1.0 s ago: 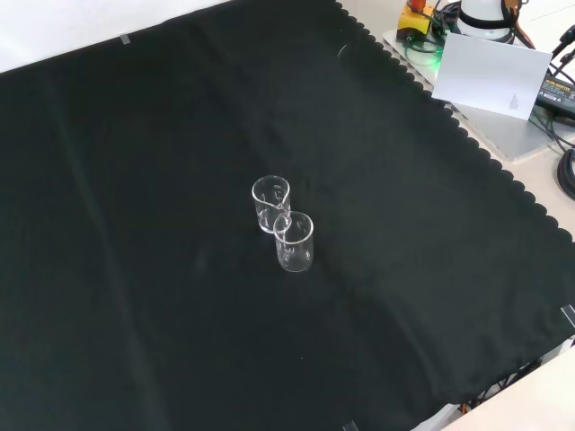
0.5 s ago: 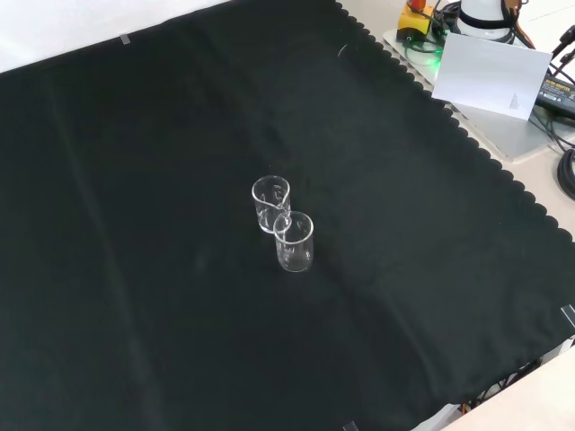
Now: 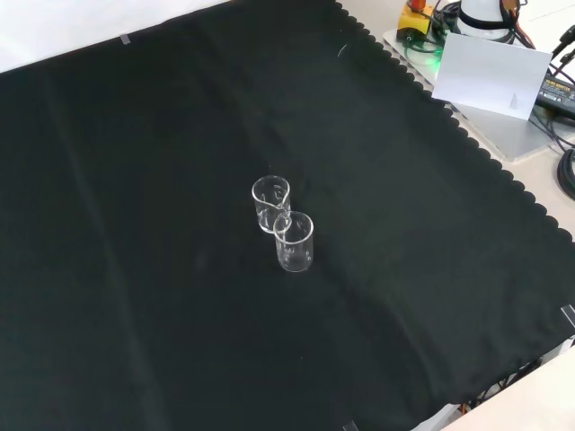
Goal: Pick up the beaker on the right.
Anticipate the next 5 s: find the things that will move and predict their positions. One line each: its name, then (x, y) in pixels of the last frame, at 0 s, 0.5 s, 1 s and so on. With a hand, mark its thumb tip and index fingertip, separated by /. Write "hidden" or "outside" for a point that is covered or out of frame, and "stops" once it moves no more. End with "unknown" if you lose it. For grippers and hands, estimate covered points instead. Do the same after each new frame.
white five-fingered robot hand: outside outside (279, 17)/(214, 0) (270, 53)/(207, 41) (255, 70)/(193, 59) (248, 90)/(186, 85) (259, 120)/(194, 123) (270, 133)/(204, 140) (280, 144)/(214, 154) (287, 155)/(220, 166) (294, 166)/(226, 178)

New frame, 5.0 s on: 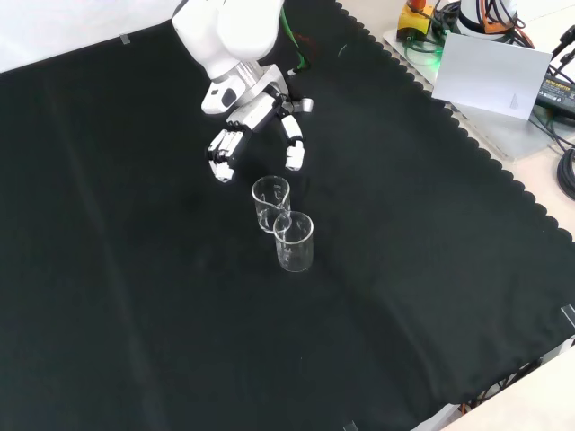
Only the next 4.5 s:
clear glass beaker with spout: (272, 205) (272, 205) (272, 205) (272, 205) (272, 205) (272, 205) (272, 205) (272, 205) (271, 203) (273, 192)
white five-fingered robot hand: (294, 166)/(226, 178) (296, 176)/(232, 191) (298, 186)/(237, 205) (300, 189)/(238, 209) (301, 193)/(239, 214) (302, 197)/(240, 218) (301, 202)/(241, 220) (297, 204)/(241, 218) (294, 207)/(253, 217) (296, 202)/(260, 210)

